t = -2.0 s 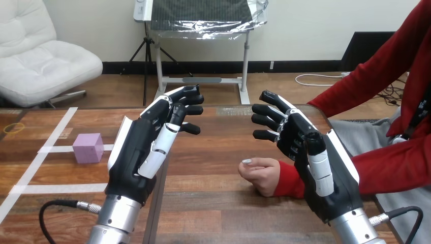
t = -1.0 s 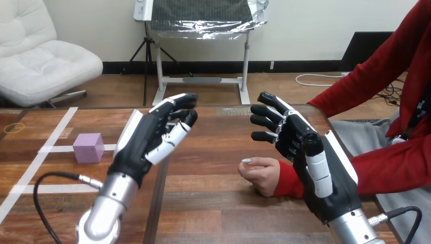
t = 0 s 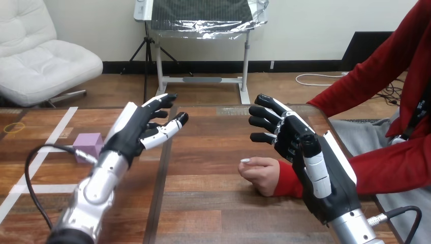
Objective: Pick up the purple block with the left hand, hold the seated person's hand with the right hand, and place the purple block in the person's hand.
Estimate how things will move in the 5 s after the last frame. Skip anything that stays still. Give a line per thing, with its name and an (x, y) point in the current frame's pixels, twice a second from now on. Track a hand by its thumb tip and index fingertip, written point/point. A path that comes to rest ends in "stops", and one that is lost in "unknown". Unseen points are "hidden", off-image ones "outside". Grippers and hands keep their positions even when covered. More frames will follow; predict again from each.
left robot hand: (185, 115)/(176, 96) (182, 115)/(168, 96) (176, 115)/(160, 92) (166, 108)/(148, 87) (156, 102)/(137, 80) (146, 106)/(125, 84) (139, 110)/(118, 89) (133, 113)/(110, 92) (129, 117)/(105, 96) (129, 123)/(105, 102) (129, 130)/(104, 108)

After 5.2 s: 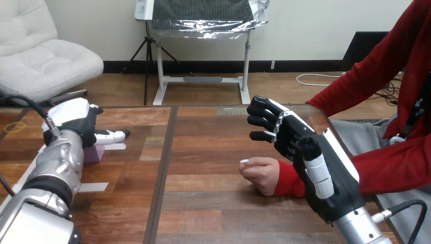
left robot hand: (129, 133)/(104, 111) (136, 140)/(110, 117) (142, 145)/(115, 123) (142, 147)/(116, 125) (143, 149)/(116, 128) (142, 151)/(114, 129) (139, 152)/(111, 130) (136, 154)/(109, 132) (134, 153)/(108, 133) (132, 150)/(107, 134) (129, 149)/(105, 135)

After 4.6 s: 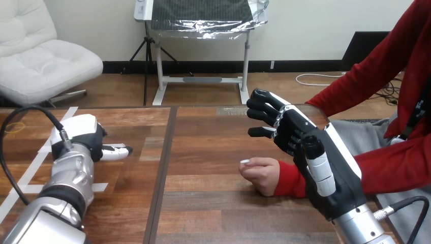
left robot hand: (132, 150)/(107, 134) (129, 148)/(105, 135) (126, 147)/(106, 140) (123, 146)/(108, 144) (122, 146)/(109, 144) (119, 145)/(108, 143) (117, 143)/(107, 142) (117, 141)/(107, 140) (119, 138)/(108, 136) (124, 135)/(110, 131) (129, 137)/(111, 125)

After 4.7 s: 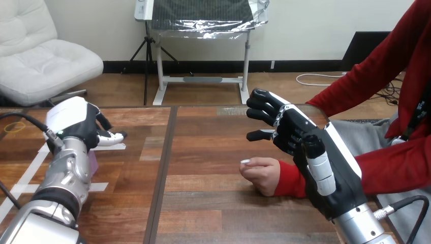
purple block: (82, 163) (82, 163) (82, 163) (82, 163) (82, 163) (79, 164) (79, 164) (78, 166) (80, 168) (83, 172) (86, 178)
left robot hand: (126, 134)/(110, 129) (131, 138)/(112, 123) (130, 142)/(112, 123) (129, 145)/(111, 124) (129, 154)/(106, 129) (131, 154)/(102, 129) (129, 156)/(98, 130) (126, 158)/(95, 132) (124, 156)/(96, 133) (122, 155)/(100, 141) (122, 155)/(105, 150)

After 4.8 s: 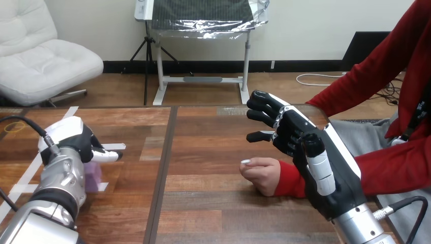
left robot hand: (122, 155)/(104, 150) (121, 155)/(106, 150) (121, 156)/(105, 149) (122, 158)/(103, 146) (129, 160)/(105, 144) (133, 165)/(110, 147) (131, 173)/(111, 151) (125, 182)/(108, 156) (119, 183)/(106, 150) (110, 181)/(98, 143) (102, 184)/(93, 142)

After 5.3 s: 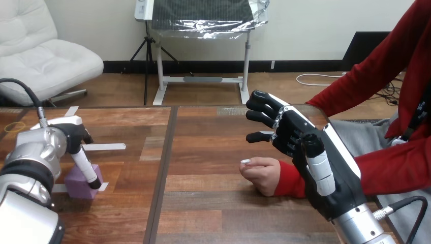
purple block: (84, 181) (83, 181) (83, 181) (83, 181) (83, 181) (83, 181) (83, 181) (82, 182) (81, 183) (81, 176) (86, 171)
left robot hand: (97, 187)/(91, 142) (94, 193)/(91, 146) (94, 197)/(93, 149) (95, 201)/(94, 153) (96, 204)/(95, 157) (94, 202)/(93, 161) (91, 202)/(92, 163) (90, 201)/(91, 161) (90, 201)/(89, 162) (87, 194)/(85, 159) (83, 187)/(80, 156)

